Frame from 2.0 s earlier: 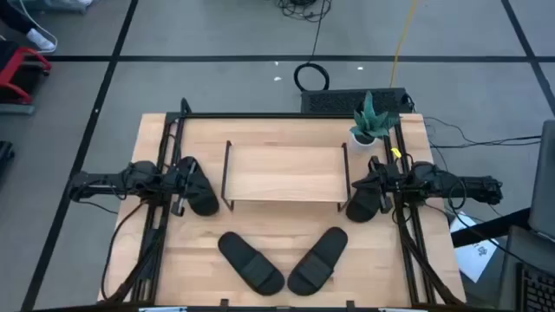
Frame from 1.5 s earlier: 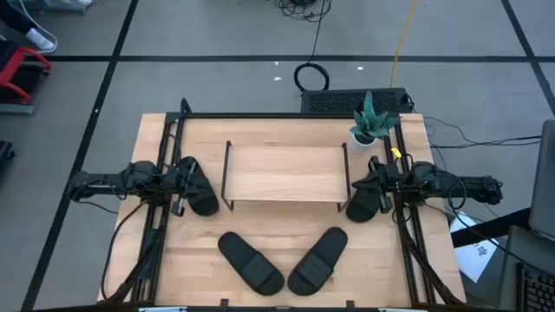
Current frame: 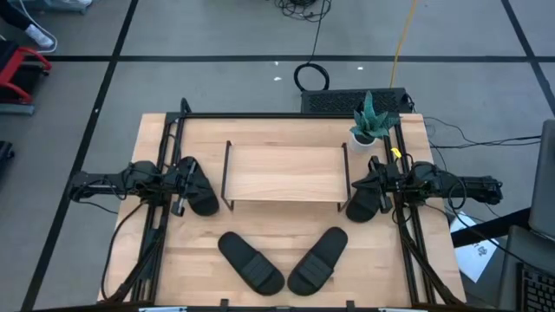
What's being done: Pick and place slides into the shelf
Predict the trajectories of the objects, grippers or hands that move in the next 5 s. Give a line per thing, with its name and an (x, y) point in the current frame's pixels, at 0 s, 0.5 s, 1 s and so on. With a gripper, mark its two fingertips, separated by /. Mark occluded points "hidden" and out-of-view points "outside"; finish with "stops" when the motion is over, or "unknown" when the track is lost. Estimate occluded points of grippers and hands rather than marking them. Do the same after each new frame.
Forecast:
robot's left gripper: (212, 190)/(211, 191) (212, 190)/(211, 191) (211, 187)/(211, 188) (211, 179)/(211, 180) (211, 172)/(211, 173) stops
robot's right gripper: (353, 185)/(353, 185) (353, 185)/(353, 185) (353, 185)/(353, 185) (354, 183)/(354, 183) (371, 156)/(371, 156) (381, 164)/(381, 164) (375, 181)/(375, 181) (375, 193)/(378, 184) (369, 198)/(373, 186) (367, 198)/(375, 189) (367, 200)/(375, 191)

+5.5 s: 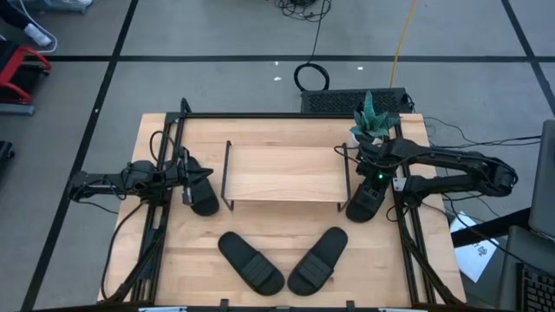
black slide sandal: (369, 192) (367, 195) (374, 189) (378, 173) (378, 153) (378, 127) (349, 138) (328, 163) (321, 169) (325, 169) (329, 166)
robot's right gripper: (368, 203)/(375, 194) (371, 201)/(374, 197) (381, 196)/(381, 196) (382, 180)/(383, 180) (381, 165)/(381, 165) (380, 138)/(380, 138) (354, 147)/(354, 147) (333, 171)/(333, 171) (327, 171)/(327, 171) (334, 171)/(334, 171) (334, 164)/(333, 157)

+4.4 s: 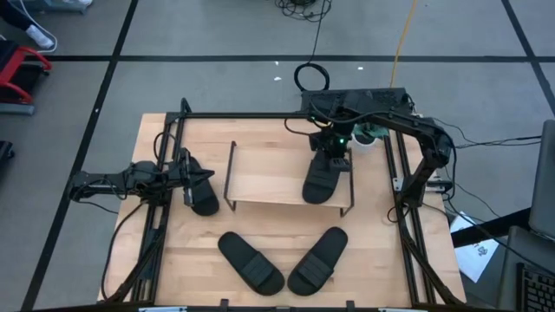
robot's right gripper: (332, 170)/(332, 170) (335, 167)/(334, 162) (333, 164)/(331, 154) (357, 151)/(358, 148) (369, 166)/(369, 166) (371, 166)/(371, 166) (360, 166)/(360, 166) (357, 162)/(357, 162) (366, 151)/(366, 151) (346, 157)/(346, 157) (331, 179)/(331, 172)

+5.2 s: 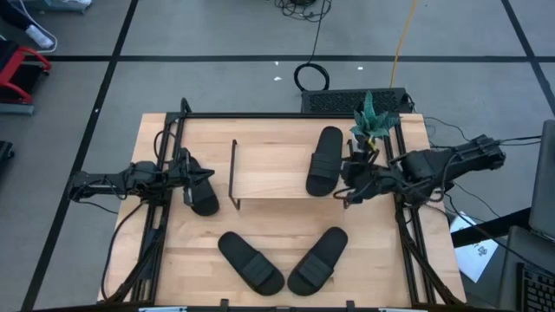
robot's left gripper: (214, 172)/(214, 173) (209, 164)/(209, 166) (243, 163)/(243, 164) (278, 164)/(278, 172) (312, 159)/(312, 180) (323, 164)/(321, 184) (322, 162)/(319, 182) (322, 156)/(319, 176) (322, 155)/(319, 174) (323, 164)/(322, 170) (319, 165)/(319, 165)
robot's right gripper: (338, 169)/(340, 160) (351, 160)/(351, 159) (343, 166)/(343, 166) stops

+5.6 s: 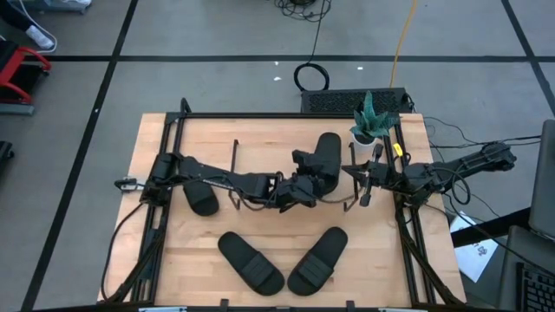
black slide sandal: (325, 166) (325, 168) (325, 170) (325, 172) (328, 173) (329, 173) (329, 174) stops
robot's left gripper: (323, 167)/(323, 167) (325, 172)/(325, 172) (322, 171)/(322, 171) (325, 178)/(325, 178) (329, 182)/(329, 185) (330, 178)/(330, 190) (331, 175)/(330, 186) (332, 176)/(332, 187) (333, 179)/(331, 193) (335, 181)/(332, 195) (328, 212)/(325, 218)

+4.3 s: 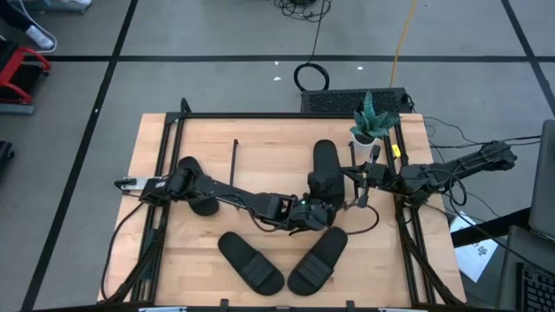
robot's left gripper: (334, 181)/(331, 196) (334, 191)/(331, 203) (328, 227)/(328, 227) (328, 221)/(328, 221) (327, 218)/(327, 218) (292, 209)/(292, 209) (224, 166)/(224, 166) (220, 160)/(220, 160) (226, 140)/(226, 140) (224, 128)/(224, 128) (224, 128)/(224, 128)
robot's right gripper: (340, 169)/(340, 169) (340, 169)/(340, 169) (340, 168)/(340, 168) (340, 168)/(340, 168) (340, 168)/(340, 168) (339, 175)/(339, 175) (345, 174)/(345, 174) (351, 174)/(351, 174) (357, 187)/(357, 187) (358, 210)/(358, 210) (352, 203)/(352, 203)

